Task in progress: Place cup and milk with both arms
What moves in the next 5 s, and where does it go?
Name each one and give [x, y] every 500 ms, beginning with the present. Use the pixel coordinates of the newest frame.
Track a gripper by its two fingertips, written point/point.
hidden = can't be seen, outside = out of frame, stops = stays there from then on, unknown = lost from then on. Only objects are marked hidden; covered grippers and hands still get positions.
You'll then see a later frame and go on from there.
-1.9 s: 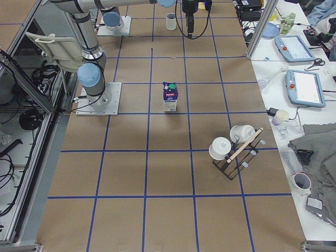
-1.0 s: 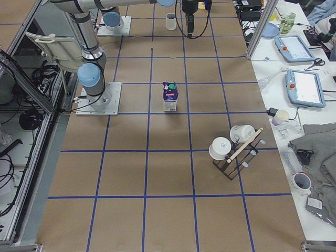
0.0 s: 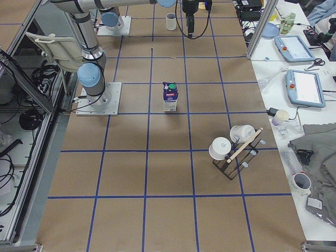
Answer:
white cup: [171, 22] [171, 22] [171, 22] [171, 22] [171, 22] [172, 21] [173, 21] [174, 20] [181, 16] [183, 19] [180, 30]
robot's left gripper: outside outside outside outside/[177, 5] [169, 8]/[174, 13] [168, 12]/[173, 17] [168, 15]/[172, 19] [172, 15]/[173, 15] [178, 9]/[178, 9] [182, 13]/[182, 13] [179, 24]/[180, 24]
robot's right gripper: [189, 27]/[190, 37] [189, 27]/[190, 37] [187, 28]/[189, 38] [186, 28]/[189, 38] [186, 28]/[189, 38] [186, 28]/[189, 38] [186, 28]/[189, 38] [186, 28]/[189, 38] [186, 28]/[189, 38] [186, 28]/[189, 38] [187, 45]/[189, 56]

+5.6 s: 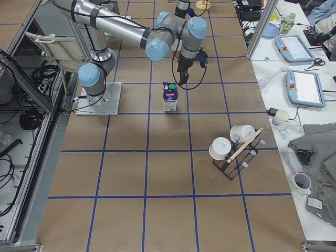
blue and white milk carton: [170, 97] [169, 97] [168, 97] [169, 97] [170, 97] [171, 96] [173, 81] [175, 67] [176, 52] stops
robot's left gripper: [175, 36]/[175, 36] [173, 39]/[174, 39] [177, 29]/[182, 34] [187, 4]/[192, 10] outside outside outside stops
robot's right gripper: [179, 72]/[180, 85] [171, 83]/[172, 94] [171, 84]/[172, 95] [171, 82]/[172, 94] [166, 86]/[166, 94] [169, 86]/[169, 91] [178, 65]/[179, 70] [176, 47]/[176, 51] [174, 43]/[174, 47] [173, 43]/[173, 47] [182, 34]/[182, 44]

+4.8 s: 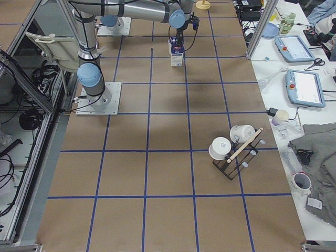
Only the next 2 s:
robot's right gripper: [178, 38]/[178, 47] [186, 31]/[185, 41] [181, 34]/[180, 44] [181, 33]/[181, 43] [183, 34]/[184, 43]

